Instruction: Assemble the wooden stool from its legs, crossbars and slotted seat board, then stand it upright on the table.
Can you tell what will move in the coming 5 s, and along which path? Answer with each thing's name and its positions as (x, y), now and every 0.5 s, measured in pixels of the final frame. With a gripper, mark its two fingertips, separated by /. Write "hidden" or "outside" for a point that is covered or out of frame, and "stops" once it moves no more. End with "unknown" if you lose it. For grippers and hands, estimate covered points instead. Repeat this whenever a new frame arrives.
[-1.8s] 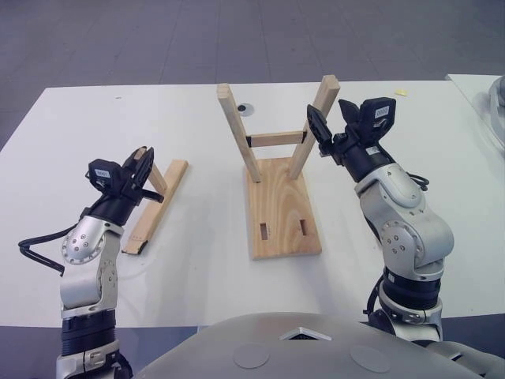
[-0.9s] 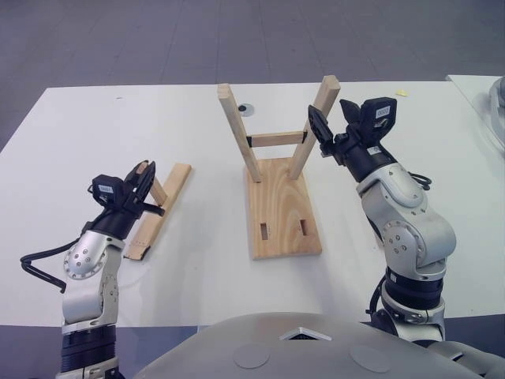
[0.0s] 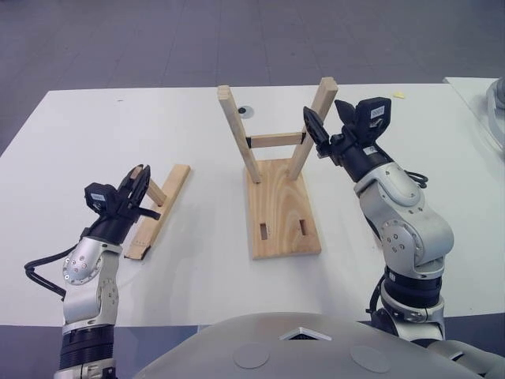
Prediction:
wooden leg with attached crossbar: (155, 205) (156, 201) (163, 202) (159, 203) (147, 178) (211, 6) (284, 39) (298, 51) (319, 37) (327, 46) (323, 62)
left gripper: (139, 165)/(149, 166) (151, 193)/(163, 195) (153, 190)/(176, 198) (159, 196)/(176, 205) (145, 174)/(164, 179) (215, 0)/(241, 0) (294, 34)/(312, 36) (310, 49)/(326, 53) (296, 62)/(312, 66) (258, 85)/(274, 88) (212, 80)/(227, 82)
right gripper: (305, 107)/(335, 99) (302, 108)/(332, 101) (297, 110)/(327, 103) (296, 108)/(326, 103) (313, 103)/(344, 102) (355, 0)/(368, 0) (352, 0)/(335, 0) (343, 0)/(327, 3) (358, 0)/(346, 2) (362, 0)/(357, 2) (346, 5)/(356, 12)

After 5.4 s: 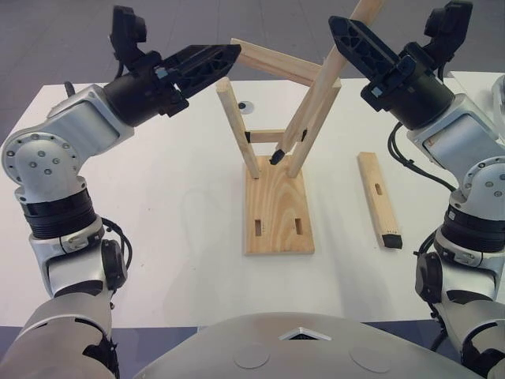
wooden leg with attached crossbar: (321, 66) (323, 73) (321, 107) (314, 161) (306, 185) (302, 189) (306, 188) (311, 187) (309, 191) (305, 194) (299, 191)
left gripper: (226, 46)/(241, 47) (229, 54)/(245, 56) (222, 67)/(238, 69) (210, 82)/(226, 85) (214, 93)/(234, 99) (216, 94)/(236, 101) (219, 97)/(239, 104) (224, 101)/(244, 109) (224, 103)/(245, 111) stops
right gripper: (330, 17)/(342, 23) (329, 31)/(342, 36) (323, 79)/(332, 75) (311, 153)/(314, 134) (305, 186)/(303, 160) (301, 189)/(299, 164) (306, 188)/(304, 164) (310, 190)/(306, 166) (308, 197)/(307, 173) (303, 202)/(305, 177) (298, 198)/(300, 174)

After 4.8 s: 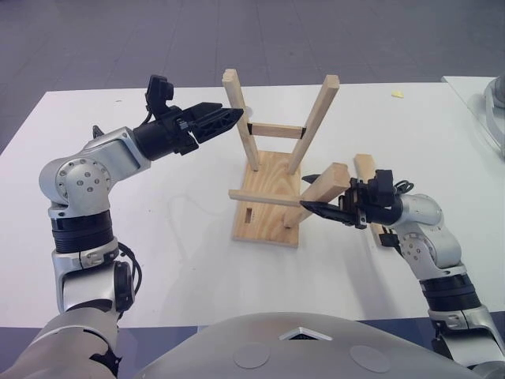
wooden stool seat with two braced legs: (273, 168) (274, 162) (275, 159) (275, 159) (275, 159) (278, 160) (286, 162) (294, 164) stops
wooden leg with attached crossbar: (301, 194) (296, 185) (292, 182) (292, 184) (292, 184) (300, 184) (321, 186) (341, 187) (347, 187) stops
slotted wooden leg: (380, 199) (380, 199) (380, 199) (380, 200) (380, 201) (380, 200) (383, 199) (385, 198) (378, 117) (369, 16) (328, 39)
left gripper: (223, 105)/(244, 111) (224, 107)/(245, 112) (225, 108)/(246, 112) (212, 133)/(236, 143) (197, 177)/(225, 198) (210, 188)/(235, 212) (224, 190)/(248, 215) (237, 191)/(260, 217) outside outside (282, 1)/(289, 0)
right gripper: (300, 203)/(301, 178) (294, 191)/(298, 168) (293, 199)/(301, 177) (302, 213)/(316, 189) (336, 187)/(360, 170) (374, 174)/(405, 166) (372, 181)/(397, 173) (370, 189)/(390, 180) (362, 106)/(379, 101) (353, 0)/(367, 0) (311, 15)/(325, 15)

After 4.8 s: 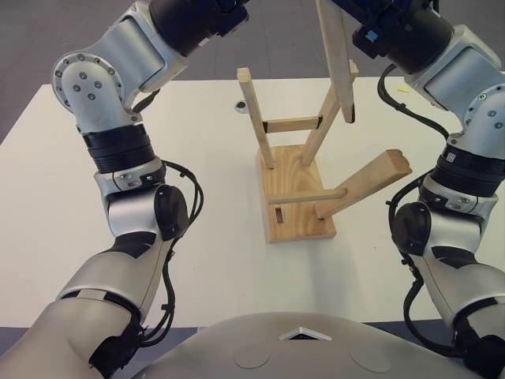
slotted wooden leg: (331, 28) (322, 56) (318, 70) (316, 74) (314, 79) (243, 22) (233, 71) (222, 120) (211, 169) (222, 174) (237, 182)
left gripper: (276, 0)/(288, 0) (290, 2)/(290, 0) (294, 4)/(288, 0) (291, 6)/(285, 0) (287, 8)/(281, 0) outside outside outside (207, 136)/(214, 156) (216, 139)/(223, 160) (230, 149)/(237, 170)
right gripper: (316, 0)/(328, 0) (305, 38)/(319, 37) (300, 50)/(316, 47) (298, 44)/(317, 41) (296, 39)/(318, 34) (327, 0)/(337, 0) (338, 18)/(349, 18) (349, 36)/(361, 36) (361, 54)/(372, 54) (356, 56)/(368, 57) (349, 60)/(362, 60)

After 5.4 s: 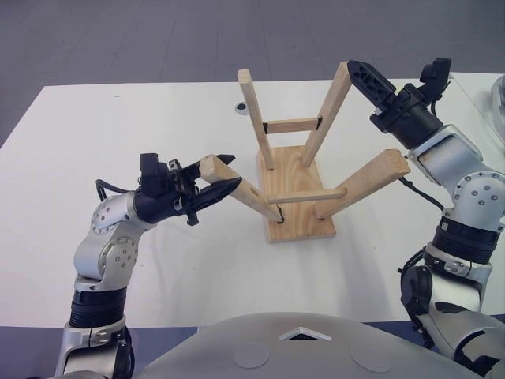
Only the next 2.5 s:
left gripper: (235, 157)/(242, 178) (241, 151)/(247, 173) (244, 149)/(248, 172) (241, 150)/(244, 173) (244, 156)/(247, 178) (245, 156)/(249, 178)
right gripper: (348, 62)/(361, 62) (345, 62)/(358, 63) (343, 63)/(356, 63) (342, 64)/(355, 65) (341, 68)/(354, 69) (337, 69)/(350, 71)

